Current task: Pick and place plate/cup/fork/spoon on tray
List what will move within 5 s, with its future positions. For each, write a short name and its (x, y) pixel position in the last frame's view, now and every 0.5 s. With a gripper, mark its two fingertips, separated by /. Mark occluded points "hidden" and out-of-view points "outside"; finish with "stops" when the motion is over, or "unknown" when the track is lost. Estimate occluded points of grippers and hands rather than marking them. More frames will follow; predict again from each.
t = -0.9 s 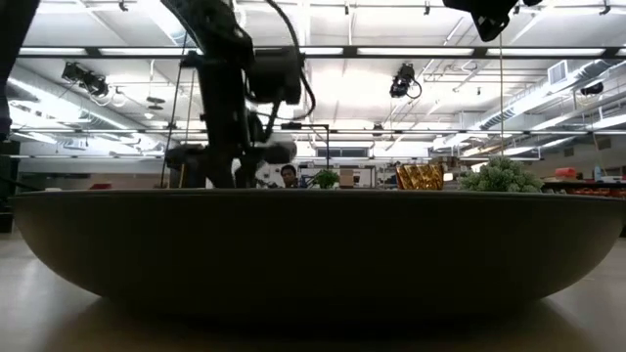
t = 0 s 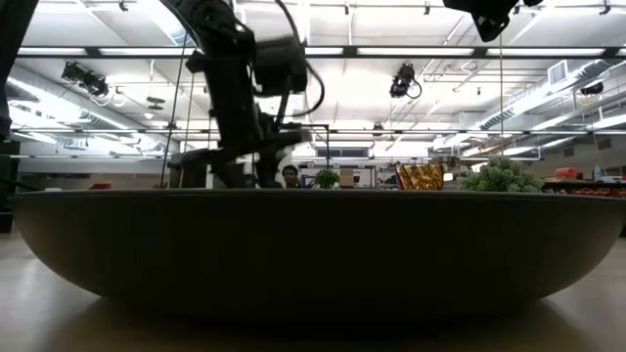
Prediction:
dark round plate: (319, 256) (319, 256) (319, 256) (319, 256) (341, 226) (398, 151) (381, 165) (370, 194) (370, 211) (373, 216) (374, 217)
robot's left gripper: (251, 211)/(270, 208) (262, 172)/(281, 161) (230, 187)/(246, 179) (226, 221)/(240, 214) (229, 224)/(233, 222) (268, 192)/(269, 191) (297, 176)/(298, 175) (294, 193)/(295, 192) (293, 206)/(296, 205) (286, 203)/(298, 199) (289, 173)/(294, 170)
robot's right gripper: outside/(446, 5) (458, 6)/(449, 19) (453, 8)/(444, 21) (449, 6)/(441, 20) (451, 6)/(441, 20) (464, 6)/(454, 20) (465, 9)/(455, 22) (464, 7)/(454, 20) (465, 1)/(454, 15) (467, 1)/(456, 15) (480, 24)/(469, 36)

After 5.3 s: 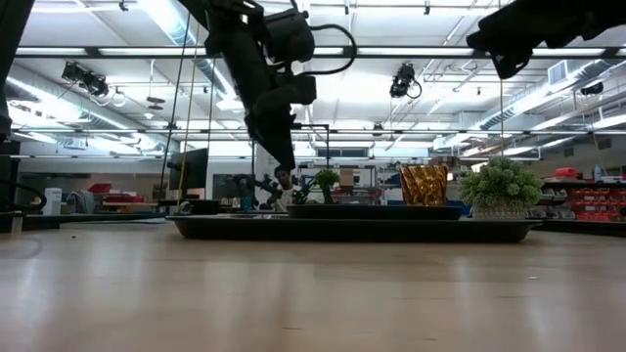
robot's left gripper: (291, 169)/(292, 169) (306, 144)/(306, 144) (278, 30)/(277, 30) (217, 35)/(216, 34) (155, 18)/(154, 16) (142, 19)/(140, 17) outside (68, 1)/outside (76, 20)/(72, 18) stops
robot's right gripper: (478, 33)/(467, 46) (478, 68)/(470, 79) (493, 76)/(485, 89) (479, 89)/(477, 101) (478, 88)/(476, 100) (479, 88)/(476, 100) (478, 85)/(476, 98) stops

